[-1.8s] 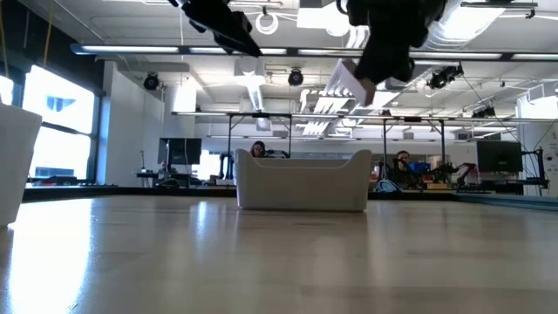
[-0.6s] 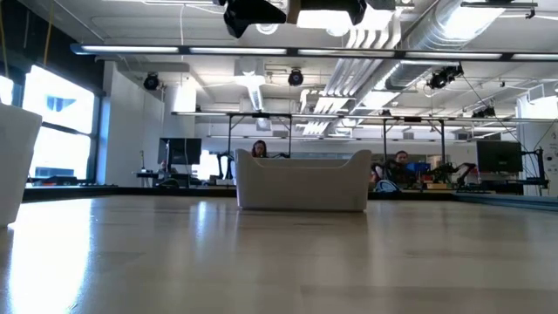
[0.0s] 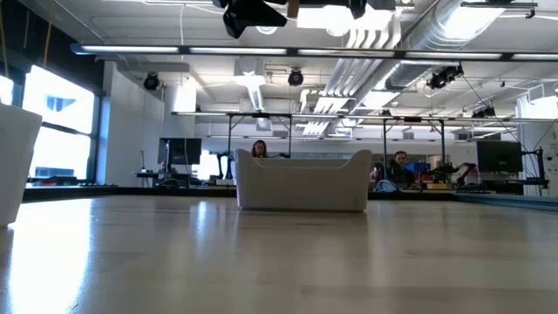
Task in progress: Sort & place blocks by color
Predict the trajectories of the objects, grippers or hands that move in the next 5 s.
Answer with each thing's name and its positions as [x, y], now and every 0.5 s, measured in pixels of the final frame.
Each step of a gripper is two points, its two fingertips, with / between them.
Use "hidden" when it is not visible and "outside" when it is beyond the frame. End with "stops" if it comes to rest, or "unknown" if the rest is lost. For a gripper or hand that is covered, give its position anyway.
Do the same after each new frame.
wooden block with purple face: [293, 1] [290, 1] [284, 3] [268, 12] [252, 22] [164, 33] [65, 47] [14, 42] hidden hidden hidden
robot's left gripper: [286, 22]/[287, 4] [291, 12]/outside [291, 11]/outside [291, 6]/outside [255, 42]/[253, 36] [175, 51]/[168, 43] [60, 81]/[41, 71] outside outside [8, 4]/outside outside
robot's right gripper: outside outside outside outside outside/[295, 2] outside/[298, 10] outside/[299, 12] outside/[299, 12] outside/[299, 13] outside/[301, 16] [313, 22]/[318, 37]

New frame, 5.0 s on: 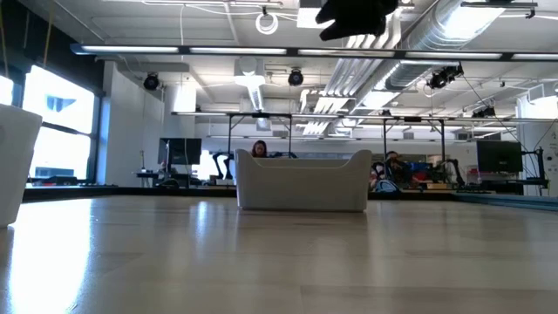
robot's left gripper: outside outside [110, 38]/[75, 18] [120, 57]/[90, 42] [139, 68]/[118, 56] [141, 75]/[121, 65] stops
robot's right gripper: [313, 22]/[318, 37] [330, 51]/[338, 62] [357, 87]/[364, 100] [391, 74]/[393, 89] [412, 78]/[412, 95] [416, 103]/[418, 116] [417, 108]/[419, 120] stops

